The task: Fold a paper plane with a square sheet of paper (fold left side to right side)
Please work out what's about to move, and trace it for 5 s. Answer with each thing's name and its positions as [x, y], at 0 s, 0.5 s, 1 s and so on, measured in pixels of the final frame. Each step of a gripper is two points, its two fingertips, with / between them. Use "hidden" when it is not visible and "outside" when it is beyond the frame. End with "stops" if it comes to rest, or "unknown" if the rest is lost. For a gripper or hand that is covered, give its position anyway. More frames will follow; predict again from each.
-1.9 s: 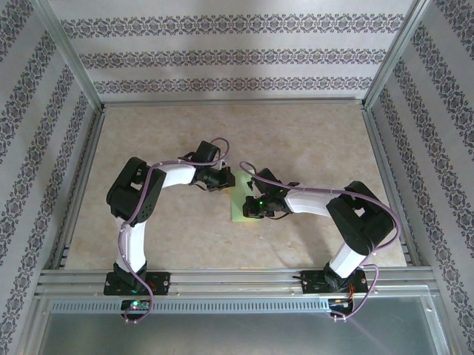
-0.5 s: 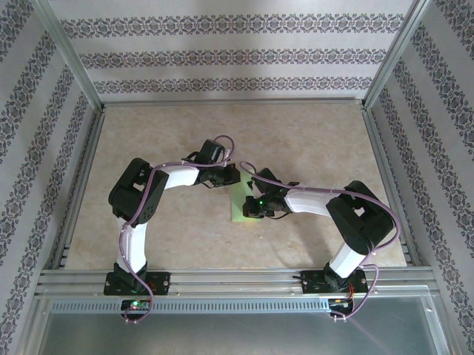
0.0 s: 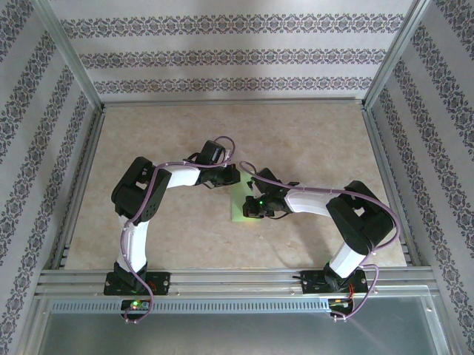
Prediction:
robot's left gripper: [239, 179]/[239, 179] [237, 170]/[237, 170] [226, 166]/[227, 166] [223, 179]/[224, 178] [238, 199]/[238, 199] [237, 202]/[238, 202] [237, 202]/[238, 202] [234, 205]/[235, 205] [235, 201]/[235, 201] [233, 206]/[234, 206] [233, 207]/[234, 207]
robot's right gripper: [246, 214]/[246, 214] [246, 214]/[246, 214] [245, 213]/[246, 213] [243, 204]/[251, 205] [267, 197]/[281, 202] [265, 199]/[277, 204] [260, 213]/[268, 217] stops

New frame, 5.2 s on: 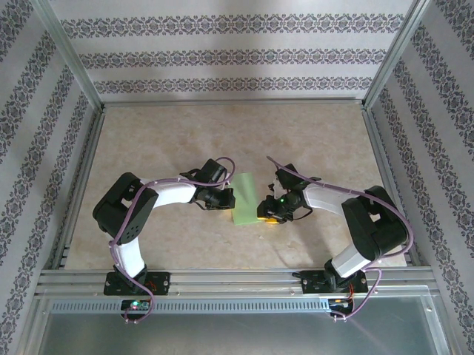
light green paper: [244, 199] [244, 199] [244, 199] [244, 199] [244, 199] [244, 200] [246, 200] [246, 201] [249, 203] stops
robot's left gripper: [233, 207]/[234, 207] [233, 207]/[233, 207] [233, 207]/[234, 207] [233, 207]/[234, 207] [233, 207]/[234, 207] [229, 200]/[236, 200] [242, 208]/[255, 219] [249, 209]/[261, 223] [254, 216]/[254, 217] stops
robot's right gripper: [258, 218]/[266, 220] [257, 218]/[264, 220] [251, 213]/[258, 216] [250, 204]/[256, 208] [248, 193]/[253, 196] [252, 191]/[252, 191] [254, 190]/[254, 191] [255, 192]/[255, 192] [256, 190]/[257, 190] [276, 179]/[280, 181] [262, 219]/[262, 219]

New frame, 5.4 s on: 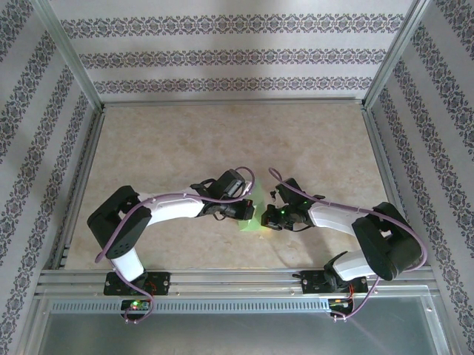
robot's left gripper: [252, 214]/[252, 214] [244, 214]/[244, 214] [241, 213]/[241, 213] [241, 213]/[241, 213] [241, 213]/[242, 213] [242, 213]/[242, 213] [241, 213]/[242, 213] [241, 213]/[242, 213] [241, 213]/[242, 213] [234, 203]/[240, 204] [236, 215]/[239, 215]
robot's right gripper: [262, 224]/[262, 224] [262, 224]/[262, 224] [262, 224]/[262, 224] [262, 224]/[262, 224] [261, 224]/[262, 224] [263, 218]/[263, 218] [248, 210]/[248, 210] stops

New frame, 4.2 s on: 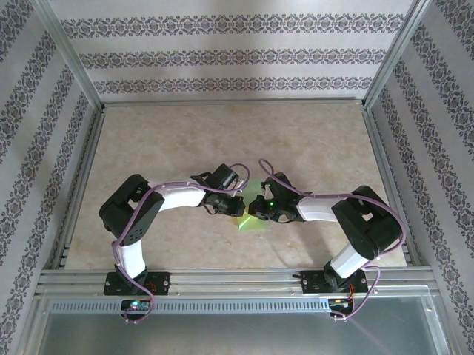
robot's left gripper: [240, 213]/[242, 213] [233, 198]/[237, 198] [243, 221]/[246, 221] [244, 227]/[246, 227] [242, 226]/[245, 226] [242, 226]/[244, 226] [242, 227]/[243, 227] [242, 227]/[244, 227] [244, 224]/[247, 224] [244, 222]/[247, 222] [245, 220]/[249, 220]

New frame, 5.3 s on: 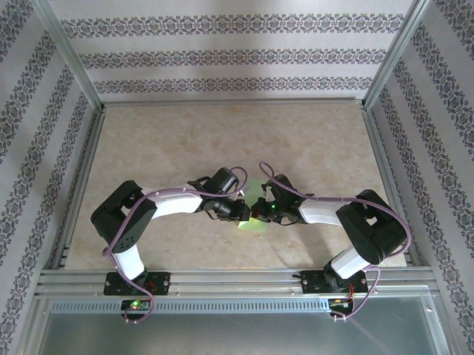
robot's right gripper: [251, 215]/[251, 215] [251, 215]/[251, 215] [251, 215]/[251, 215] [251, 215]/[251, 215] [249, 213]/[249, 213] [250, 215]/[250, 216] [256, 211]/[256, 211] [269, 203]/[270, 203] [271, 197]/[271, 197] [252, 210]/[253, 210] [258, 208]/[258, 208]

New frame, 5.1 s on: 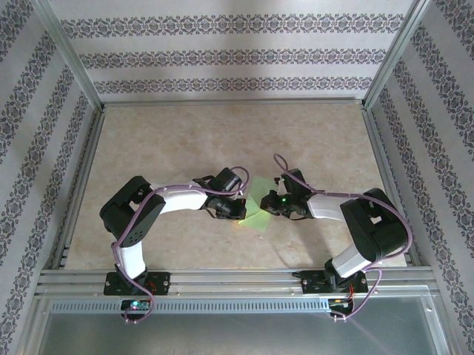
robot's left gripper: [243, 218]/[243, 218] [243, 218]/[243, 218] [243, 218]/[243, 218] [244, 217]/[244, 217] [253, 212]/[254, 212] [255, 214]/[255, 214] [253, 214]/[253, 214] [251, 215]/[252, 215] [248, 218]/[249, 218] [244, 220]/[245, 220] [239, 222]/[239, 222]
robot's right gripper: [261, 207]/[262, 207] [275, 202]/[275, 202] [260, 206]/[261, 207] stops

